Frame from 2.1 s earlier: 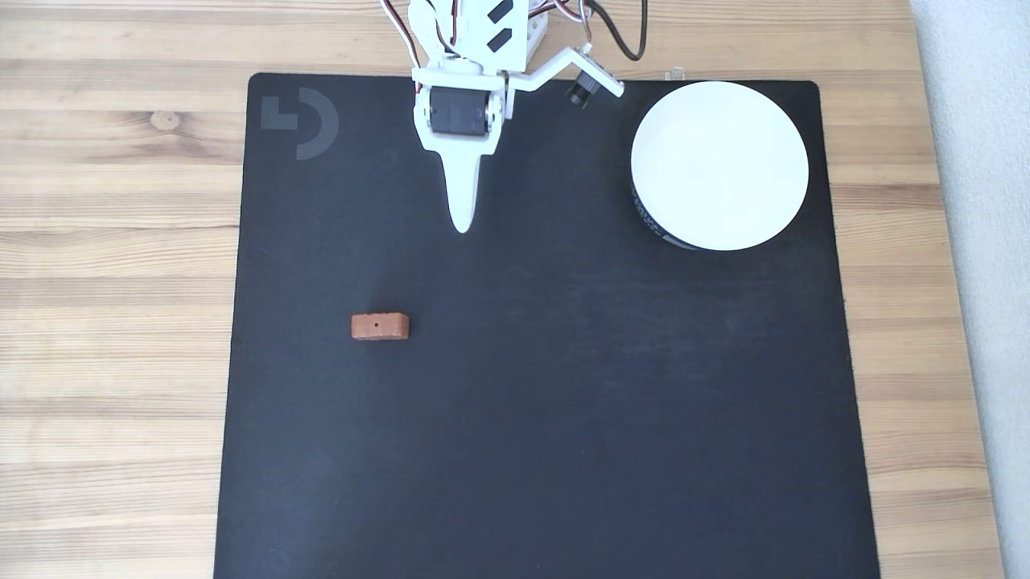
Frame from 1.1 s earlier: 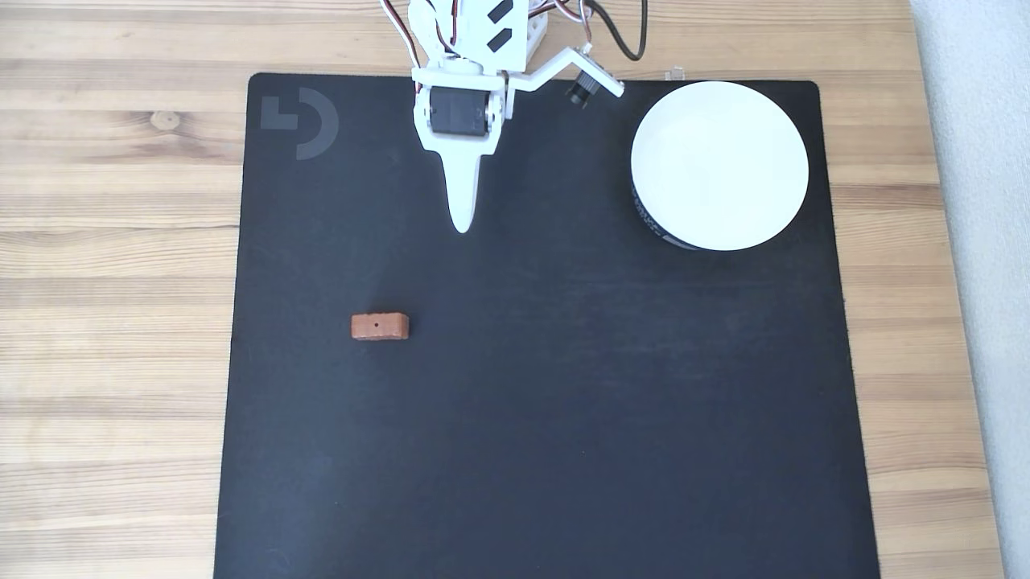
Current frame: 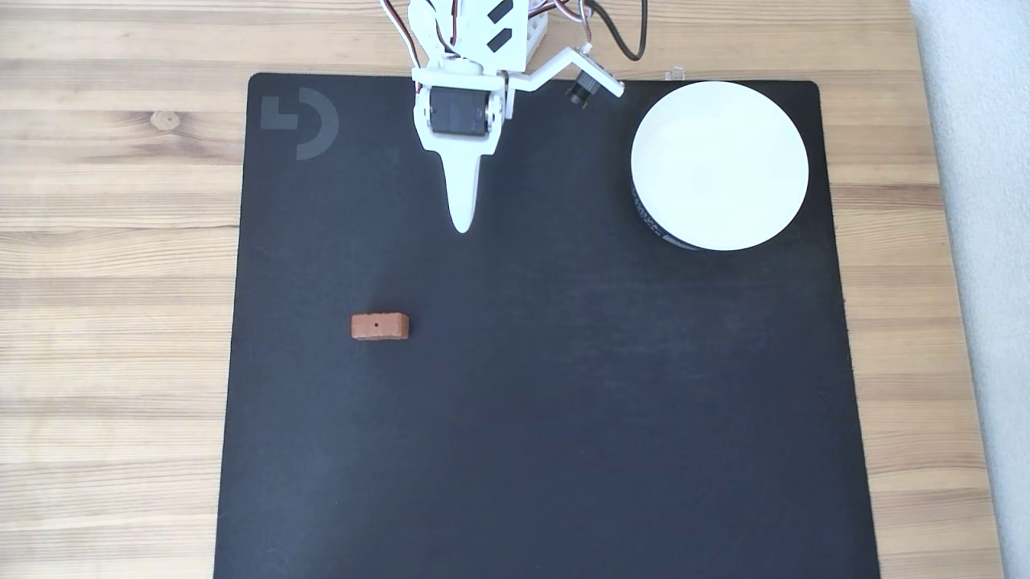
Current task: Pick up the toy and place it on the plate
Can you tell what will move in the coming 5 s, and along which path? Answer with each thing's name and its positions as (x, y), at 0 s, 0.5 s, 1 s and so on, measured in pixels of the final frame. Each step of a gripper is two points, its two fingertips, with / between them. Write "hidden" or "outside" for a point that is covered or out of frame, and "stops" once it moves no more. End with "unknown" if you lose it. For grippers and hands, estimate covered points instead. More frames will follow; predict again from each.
gripper: (463, 231)/(463, 231) (463, 231)/(463, 231) (463, 231)/(463, 231) (463, 231)/(463, 231) (449, 230)/(449, 230) (420, 213)/(420, 213) (325, 259)/(324, 259) (327, 321)/(327, 321) (344, 330)/(344, 331) (351, 324)/(351, 325) (352, 325)/(332, 358)

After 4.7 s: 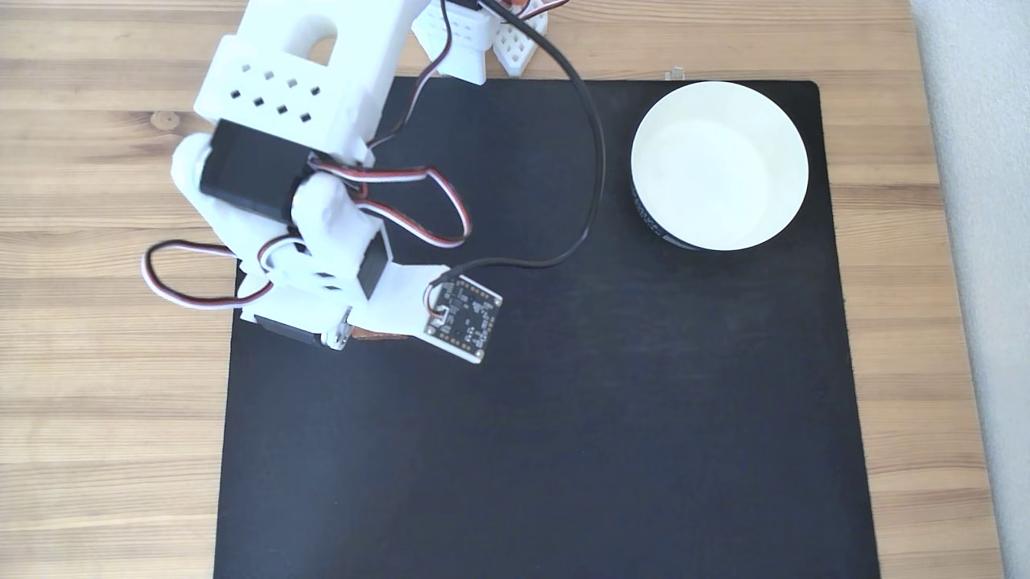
gripper: (351, 324)/(351, 325) (358, 326)/(329, 377) (366, 323)/(337, 377) (377, 286)/(363, 349) (373, 286)/(373, 349) (367, 284)/(368, 347) (355, 282)/(352, 345) (372, 282)/(372, 341) (374, 290)/(375, 346) (377, 295)/(375, 352) (381, 297)/(376, 351)

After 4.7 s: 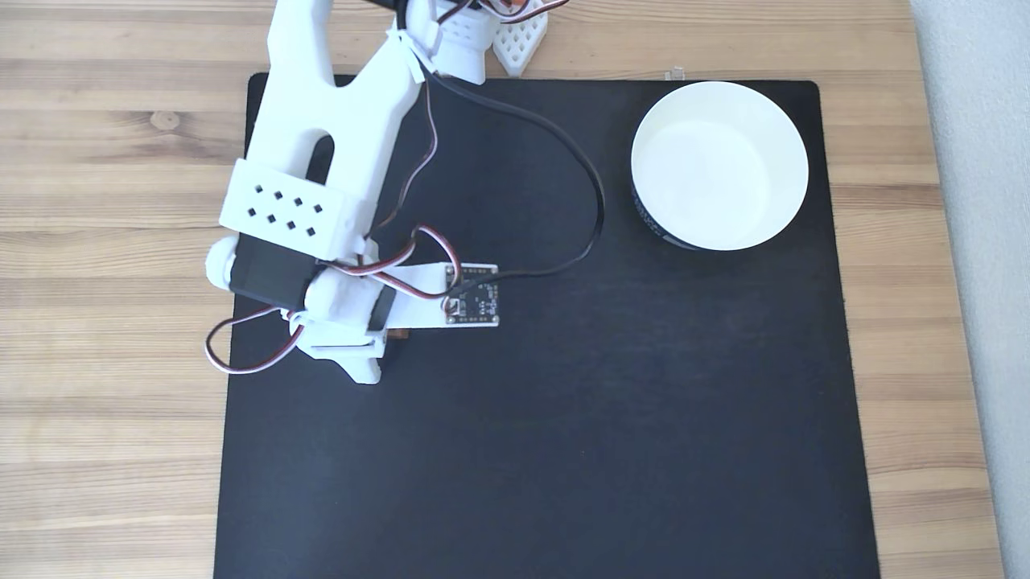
brown toy block: (380, 326) hidden hidden hidden (742, 188) stops
gripper: (381, 296)/(375, 353) (381, 304)/(380, 316) (392, 309)/(391, 317) (539, 335)/(540, 344) (745, 201)/(749, 206) (699, 147)/(701, 151) (697, 149)/(709, 170) (684, 169)/(684, 169) (573, 228)/(573, 228) (464, 247)/(464, 247) (468, 231)/(468, 231)

